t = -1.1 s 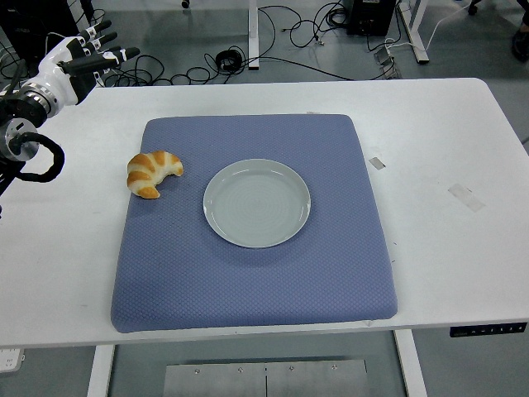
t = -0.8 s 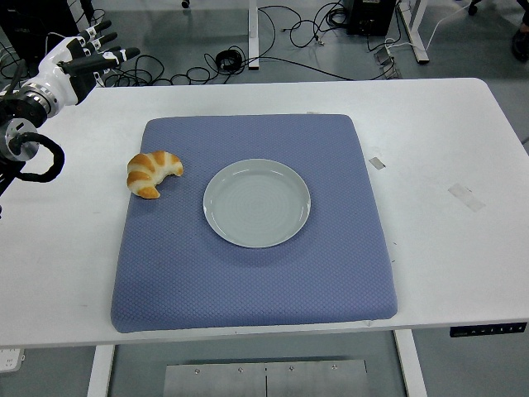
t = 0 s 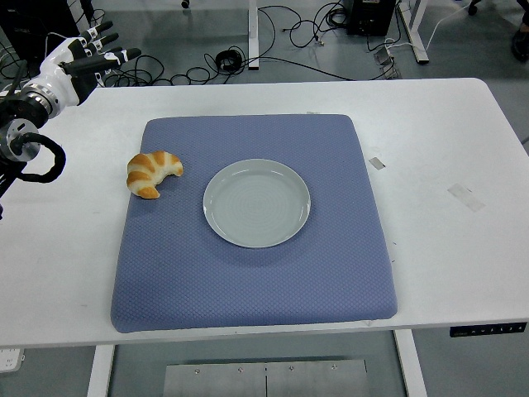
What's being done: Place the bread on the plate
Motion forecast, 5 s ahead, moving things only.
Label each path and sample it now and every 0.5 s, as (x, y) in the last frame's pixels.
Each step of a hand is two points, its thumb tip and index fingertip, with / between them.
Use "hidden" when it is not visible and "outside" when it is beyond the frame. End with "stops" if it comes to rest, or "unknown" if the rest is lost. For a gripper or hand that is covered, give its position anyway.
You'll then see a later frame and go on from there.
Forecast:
black and white robot hand: (140, 52)/(112, 24) (140, 53)/(112, 25) (140, 53)/(112, 25) (150, 55)/(124, 19) (161, 78)/(143, 31) (167, 114)/(160, 60) (165, 154)/(167, 101) (157, 171)/(158, 121) (155, 185)/(156, 138) (164, 183)/(166, 144) (167, 176)/(172, 148)

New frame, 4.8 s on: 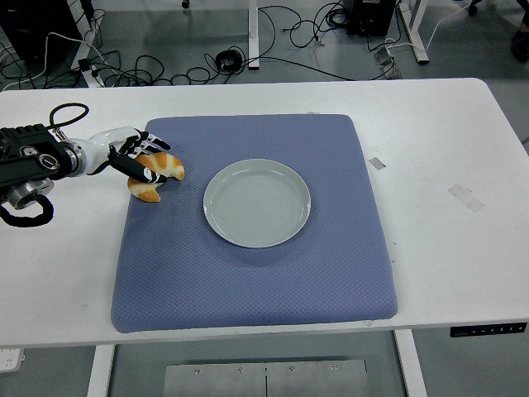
croissant: (154, 175) (155, 179) (157, 177) (193, 158) (228, 153) (245, 174) (247, 190) (246, 195) (253, 197) stops
black and white robot hand: (165, 179)/(169, 148) (169, 170)/(176, 149) (171, 166)/(178, 150) (206, 147)/(214, 130) (241, 142)/(249, 125) (259, 164)/(268, 147) (261, 179)/(270, 163) (260, 183)/(270, 166) (260, 190)/(270, 159) (260, 189)/(268, 144) (262, 145)/(262, 92)

